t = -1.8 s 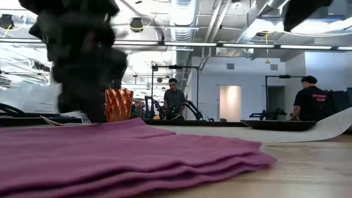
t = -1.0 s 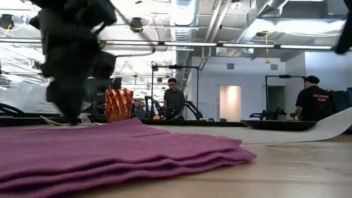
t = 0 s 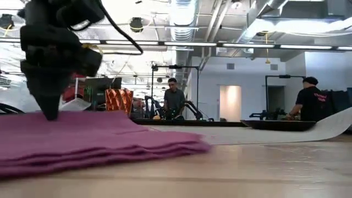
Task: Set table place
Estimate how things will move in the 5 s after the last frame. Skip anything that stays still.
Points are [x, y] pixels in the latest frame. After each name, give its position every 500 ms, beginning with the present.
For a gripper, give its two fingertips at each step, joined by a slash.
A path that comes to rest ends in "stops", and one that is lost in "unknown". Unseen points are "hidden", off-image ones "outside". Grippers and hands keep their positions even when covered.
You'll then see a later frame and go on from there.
purple cloth napkin: [83, 143] [99, 118] [110, 138] [113, 142] [113, 144] [113, 147] [116, 149] [119, 150] [122, 152] [129, 151] [132, 154]
left gripper: [53, 121]/[49, 120] [76, 74]/[69, 73] [88, 67]/[92, 88] [90, 60]/[90, 74] [54, 81]/[58, 78] [10, 61]/[29, 58] [19, 92]/[36, 87] [28, 124]/[44, 117] [67, 136]/[67, 134] [225, 76]/[157, 102] [146, 137]/[96, 132]
right gripper: outside outside outside outside [260, 50]/[299, 58] [253, 51]/[286, 63] [257, 45]/[284, 69] [261, 38]/[282, 75] [258, 43]/[279, 83] [231, 92]/[272, 100] [223, 115]/[261, 105]

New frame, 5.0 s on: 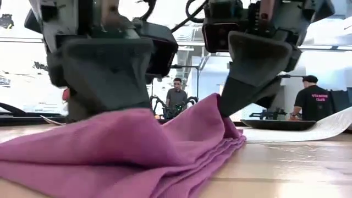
purple cloth napkin: [132, 154] [194, 139] [219, 133] [219, 133] [219, 133] [188, 136] [118, 144] [82, 150] [87, 153] [91, 155] [91, 155]
left gripper: [146, 137]/[96, 132] [161, 150]/[90, 140] [213, 111]/[140, 114] [225, 111]/[168, 117] [222, 77]/[173, 105] [160, 112]/[141, 119] [85, 113]/[93, 105] [41, 105]/[62, 94] [23, 106]/[50, 99] [5, 107]/[39, 105] [2, 64]/[26, 86]
right gripper: [223, 115]/[261, 105] [226, 105]/[240, 102] [233, 98]/[238, 100] [245, 90]/[250, 91] [251, 90]/[256, 91] [247, 91]/[252, 92] [231, 77]/[257, 77] [219, 77]/[259, 77] [214, 93]/[254, 96] [210, 109]/[250, 115] [205, 99]/[244, 110]

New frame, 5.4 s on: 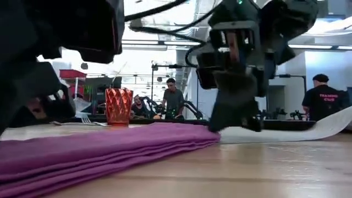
purple cloth napkin: [91, 155] [91, 155] [87, 155] [48, 137] [22, 127] stops
grey woven placemat: [261, 133] [261, 133] [261, 133] [261, 133] [261, 133] [258, 133] [233, 135] [187, 141] stops
dark ceramic plate: [278, 125] [278, 125] [278, 125] [278, 125] [278, 125] [278, 125] [275, 126] [267, 126] stops
left gripper: [0, 135]/[19, 124] [137, 96]/[131, 85] [119, 137]/[115, 133] [3, 131]/[0, 127] [0, 105]/[0, 99] [18, 67]/[14, 64] [95, 30]/[60, 45] [119, 45]/[78, 56] [161, 54]/[115, 71] [207, 80]/[205, 84] [224, 111]/[213, 118]
right gripper: [211, 131]/[253, 129] [225, 109]/[264, 108] [243, 118]/[281, 109] [240, 117]/[281, 109] [235, 85]/[278, 87] [269, 122]/[273, 120] [247, 134]/[258, 133] [201, 125]/[240, 122] [192, 82]/[242, 85] [259, 84]/[263, 84] [266, 85]/[275, 85]

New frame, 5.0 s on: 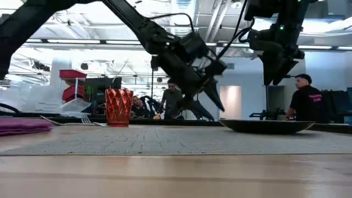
grey woven placemat: [187, 141] [191, 140] [184, 141] [183, 144] [184, 146] [184, 146] [184, 146] [184, 148] [184, 150] [181, 152] [179, 152]
dark ceramic plate: [267, 126] [273, 124] [264, 112] [236, 113] [216, 120] [212, 124] [206, 128] [198, 127] [186, 123] [134, 121] [100, 121]
left gripper: [224, 111]/[213, 118] [234, 115]/[227, 120] [227, 87]/[222, 90] [183, 86]/[180, 86] [155, 99]/[150, 101] [154, 109]/[144, 115] [155, 113]/[142, 123] [155, 114]/[142, 126] [139, 115]/[132, 120] [94, 112]/[89, 118] [67, 102]/[64, 109]
right gripper: [266, 85]/[275, 85] [270, 91]/[276, 90] [268, 84]/[276, 84] [266, 80]/[274, 81] [265, 85]/[271, 91] [265, 93]/[270, 108] [259, 102]/[265, 122] [245, 121]/[255, 133] [233, 118]/[239, 124] [195, 116]/[199, 122] [175, 116]/[178, 122]

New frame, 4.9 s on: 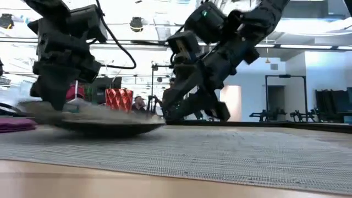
grey woven placemat: [179, 153] [179, 148] [177, 144] [171, 139] stops
dark ceramic plate: [93, 120] [128, 124] [155, 127] stops
orange textured cup: [119, 107] [119, 107] [120, 107] [120, 107] [120, 107] [120, 107] [120, 107] [128, 105] [167, 92] [195, 93] [202, 105]
left gripper: [58, 110]/[55, 115] [104, 69]/[100, 84] [141, 30]/[137, 53] [144, 16]/[142, 38] [137, 67]/[132, 71] [139, 82]/[135, 83] [130, 90]/[126, 91] [131, 94]/[127, 94] [173, 83]/[169, 84] [200, 86]/[196, 86] [204, 99]/[200, 99]
right gripper: [164, 114]/[167, 120] [218, 126]/[222, 129] [249, 127]/[253, 127] [194, 84]/[198, 86] [194, 64]/[200, 68] [211, 55]/[217, 63] [219, 57]/[224, 64] [227, 60]/[231, 67] [236, 68]/[241, 73] [242, 73]/[248, 77] [239, 71]/[244, 77]

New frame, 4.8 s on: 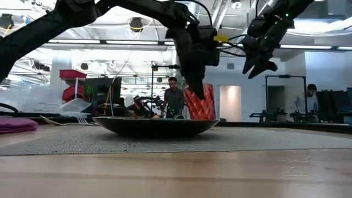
orange textured cup: [201, 105] [203, 107] [204, 107] [205, 106] [213, 106] [234, 108] [255, 111] [260, 111] stops
left gripper: [204, 99]/[200, 99] [203, 100]/[200, 100] [195, 68]/[192, 67] [177, 34]/[174, 35] [168, 35]/[166, 36] [167, 35]/[164, 37] [165, 36]/[163, 37] [155, 42]/[153, 42] [130, 70]/[126, 68] [110, 114]/[100, 113] [111, 114]/[101, 113]
right gripper: [244, 74]/[249, 78] [231, 67]/[237, 74] [225, 66]/[232, 75] [216, 83]/[224, 90] [218, 104]/[225, 106] [239, 103]/[244, 104] [260, 101]/[264, 102] [257, 87]/[264, 88] [243, 58]/[249, 61] [237, 70]/[242, 73] [249, 90]/[254, 90]

